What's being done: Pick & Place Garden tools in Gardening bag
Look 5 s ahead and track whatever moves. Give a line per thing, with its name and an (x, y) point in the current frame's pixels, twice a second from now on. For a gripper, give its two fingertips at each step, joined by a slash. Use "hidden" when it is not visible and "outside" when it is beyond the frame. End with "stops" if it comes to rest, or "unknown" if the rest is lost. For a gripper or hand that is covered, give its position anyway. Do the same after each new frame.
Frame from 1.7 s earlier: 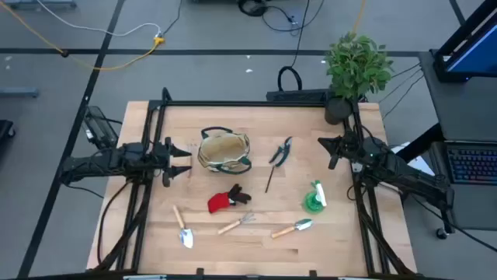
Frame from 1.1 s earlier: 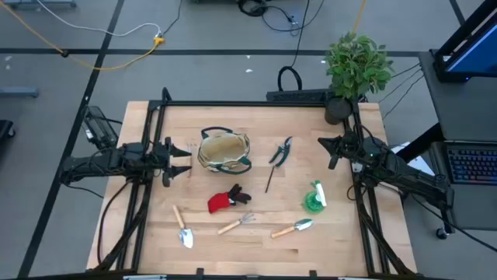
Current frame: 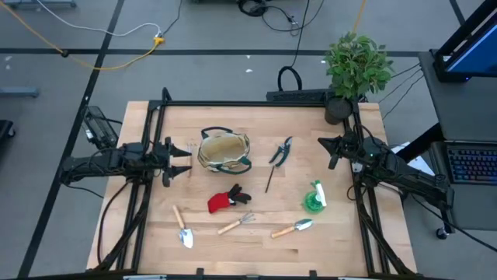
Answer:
robot's left gripper: (192, 156)/(192, 168) (192, 156)/(192, 168) (192, 156)/(192, 168) (191, 152)/(192, 164) (191, 150)/(192, 162) (195, 157)/(194, 170) (201, 176)/(201, 189) (206, 192)/(208, 203) (209, 196)/(212, 207) (212, 197)/(217, 209) (212, 193)/(219, 208)

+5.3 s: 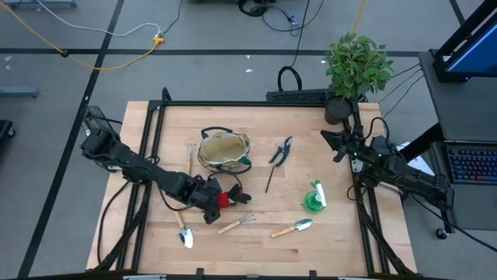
red and black gardening glove: (228, 199) (229, 198) (231, 199) (235, 203) (235, 202) (235, 200) (234, 182) (234, 167) (233, 153) (233, 143) (232, 143)
robot's left gripper: (211, 195)/(219, 210) (210, 189)/(219, 204) (212, 187)/(220, 205) (215, 192)/(224, 209) (216, 193)/(222, 207) (218, 199)/(219, 201) (219, 189)/(221, 191) (222, 145)/(223, 147) (215, 142)/(217, 143) (219, 148)/(221, 149) (218, 148)/(220, 149)

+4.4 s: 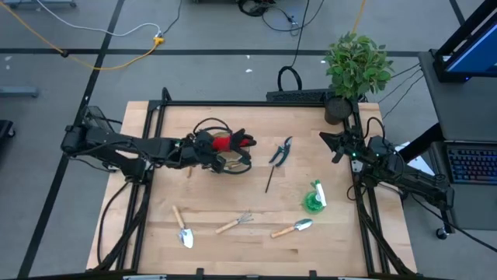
robot's left gripper: (220, 147)/(221, 149) (218, 149)/(220, 150) (215, 147)/(217, 149) (215, 148)/(218, 150) (212, 147)/(216, 149) (218, 148)/(221, 150) (214, 149)/(217, 151) (211, 150)/(214, 152) (210, 149)/(216, 154) (213, 142)/(224, 152) (218, 138)/(226, 147)

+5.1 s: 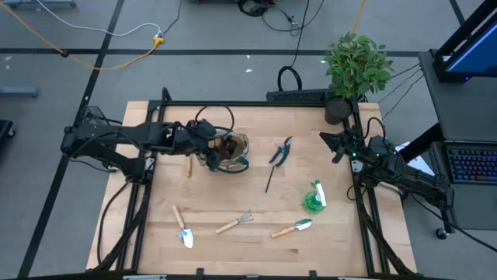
robot's left gripper: (216, 139)/(224, 149) (213, 151)/(219, 160) (202, 148)/(206, 159) (204, 155)/(205, 166) (199, 158)/(198, 168) (197, 157)/(195, 168) stops
robot's right gripper: (320, 134)/(320, 134) (317, 142)/(317, 142) (319, 150)/(319, 150) (317, 156)/(317, 155) (309, 160)/(308, 160) (289, 168)/(287, 164) (278, 170)/(277, 162) (279, 170)/(277, 162) (278, 172)/(277, 163) (279, 167)/(279, 159) (291, 172)/(290, 163)

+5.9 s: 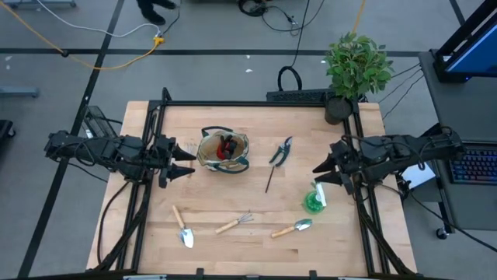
robot's right gripper: (314, 179)/(313, 172) (309, 164)/(310, 157) (308, 164)/(308, 158) (320, 179)/(321, 172) (333, 197)/(336, 190) (330, 193)/(334, 186) (322, 190)/(330, 177) (320, 190)/(329, 176) (320, 191)/(329, 176) stops

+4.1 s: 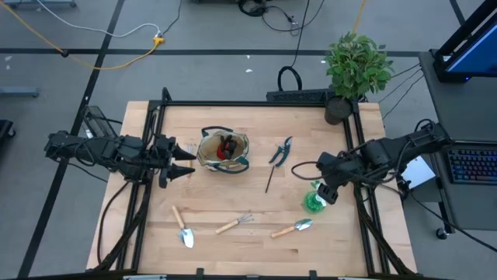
green spray bottle: (315, 199) (315, 199) (315, 199) (317, 197) (320, 194) (310, 183) (265, 158) (243, 140) (233, 137) (225, 143) (221, 145)
robot's right gripper: (318, 192)/(327, 176) (320, 193)/(329, 176) (317, 195)/(328, 179) (320, 191)/(327, 183) (323, 188)/(324, 186) (315, 179)/(316, 177) (275, 150)/(275, 148) (253, 133)/(253, 131) (239, 130)/(239, 128) (229, 141)/(229, 139) (228, 143)/(229, 140)

